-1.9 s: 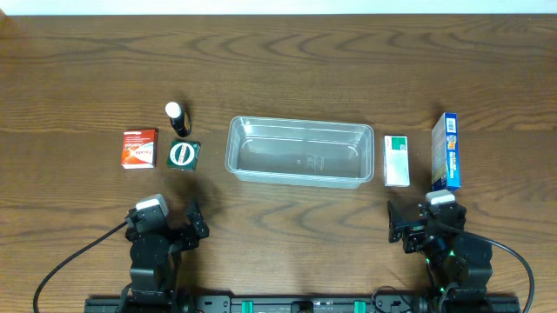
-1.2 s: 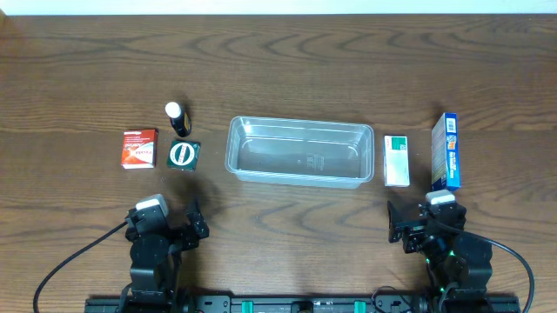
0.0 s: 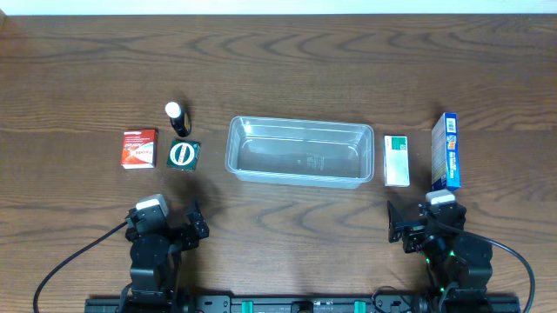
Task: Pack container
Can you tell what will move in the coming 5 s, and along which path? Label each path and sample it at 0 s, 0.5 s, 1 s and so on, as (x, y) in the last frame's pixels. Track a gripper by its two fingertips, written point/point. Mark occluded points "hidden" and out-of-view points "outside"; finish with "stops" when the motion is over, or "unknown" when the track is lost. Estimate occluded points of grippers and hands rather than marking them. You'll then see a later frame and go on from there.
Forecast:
blue KoolFever box: (446, 154) (446, 154) (446, 155) (446, 155) (440, 149) (426, 131) (412, 114) (373, 124) (337, 137) (337, 142) (336, 143)
right gripper: (389, 202)/(451, 197) (401, 179)/(451, 173) (413, 163)/(460, 164) (424, 148)/(469, 155) (427, 137)/(466, 142) (417, 133)/(447, 121) (407, 129)/(427, 101) (375, 140)/(386, 111) (345, 150)/(348, 124) (345, 150)/(348, 125) (342, 147)/(354, 125)

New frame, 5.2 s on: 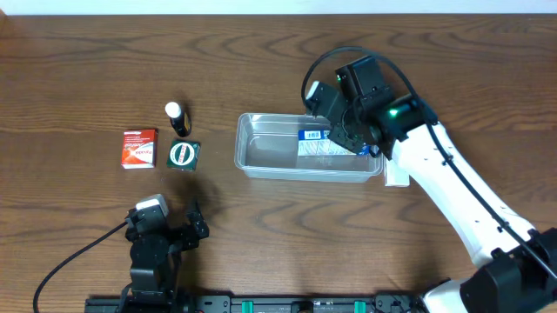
blue KoolFever box: (336, 143) (336, 145) (339, 156) (337, 156) (332, 159) (332, 159) (330, 159) (327, 158) stops
right gripper: (340, 146)/(357, 125) (331, 150)/(351, 130) (329, 166)/(351, 148) (326, 166)/(347, 148) (332, 178)/(353, 163) (339, 154)/(360, 137) (356, 144)/(382, 135) (370, 138)/(402, 137) (381, 136)/(418, 141) (382, 148)/(416, 150) (388, 145)/(419, 147)

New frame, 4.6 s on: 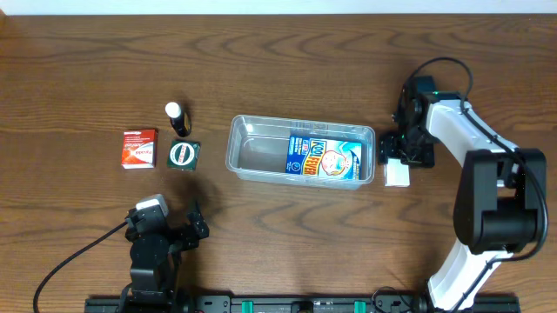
white and green box: (396, 161) (403, 151) (384, 138) (348, 137) (337, 147) (337, 149) (337, 149) (337, 149) (342, 147) (348, 146) (348, 146)
clear plastic container: (300, 152) (300, 152) (300, 152) (300, 152) (300, 152) (300, 152) (300, 152) (301, 152) (307, 152) (313, 151) (313, 151)
left gripper: (131, 213)/(194, 201) (131, 213)/(194, 201) (131, 213)/(194, 201) (131, 213)/(194, 201) (131, 213)/(194, 201) (131, 213)/(194, 201) (131, 213)/(194, 201) (131, 213)/(194, 201) (131, 213)/(194, 201) (130, 212)/(194, 199) (126, 205)/(189, 189)
right gripper: (382, 151)/(416, 152) (391, 143)/(421, 145) (378, 144)/(398, 131) (349, 156)/(358, 126) (340, 162)/(346, 134) (341, 157)/(349, 133) (352, 156)/(359, 135) (359, 157)/(362, 137) (362, 152)/(365, 132) (392, 142)/(400, 121) (466, 133)/(489, 107)

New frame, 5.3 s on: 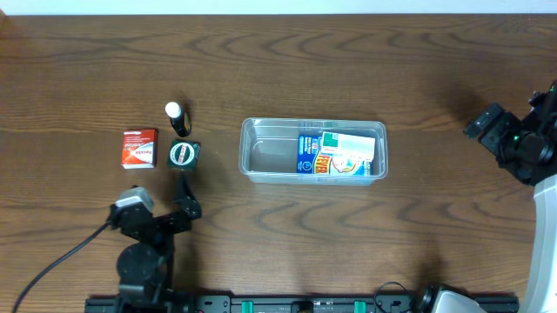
red Panadol box: (139, 149) (139, 149) (139, 149) (139, 149) (139, 149) (136, 149) (134, 148) (132, 119) (207, 119) (264, 137) (266, 146)
left gripper: (120, 195)/(182, 176) (80, 129)/(148, 122) (68, 124)/(127, 106) (85, 134)/(139, 123) (103, 138)/(150, 136) (113, 141)/(153, 142) (113, 141)/(150, 139) (111, 124)/(152, 122) (186, 125)/(226, 126) (245, 133)/(283, 137) (245, 136)/(287, 140)

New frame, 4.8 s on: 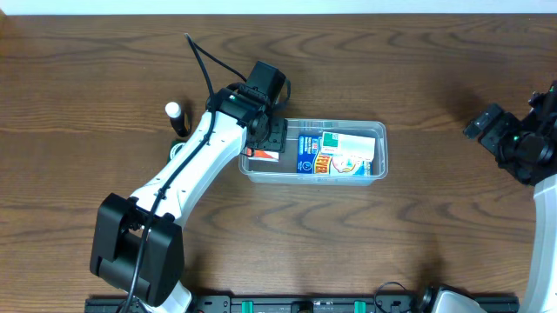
red Panadol box: (265, 142) (268, 152) stops
left gripper: (247, 136)/(285, 140) (243, 136)/(290, 141) (174, 128)/(228, 126) (142, 136)/(191, 136) (130, 146)/(177, 134) (118, 156)/(163, 132) (111, 168)/(155, 133) (126, 188)/(166, 148) (140, 194)/(176, 152) (137, 202)/(175, 159) (142, 193)/(186, 158)

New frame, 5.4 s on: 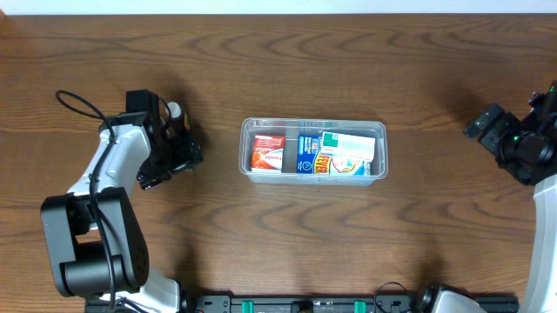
dark bottle with white cap: (178, 119) (178, 119) (178, 119) (178, 119) (178, 119) (179, 120) (199, 109) (240, 126) (285, 151) (289, 150) (289, 147)
left gripper: (148, 183)/(200, 159) (141, 151)/(194, 132) (141, 115)/(189, 106) (150, 114)/(186, 108) (158, 112)/(183, 109) (164, 113)/(181, 112) (185, 110)/(203, 110) (229, 125)/(247, 128) (278, 146)/(296, 150) (281, 142)/(300, 144) (279, 141)/(300, 143)

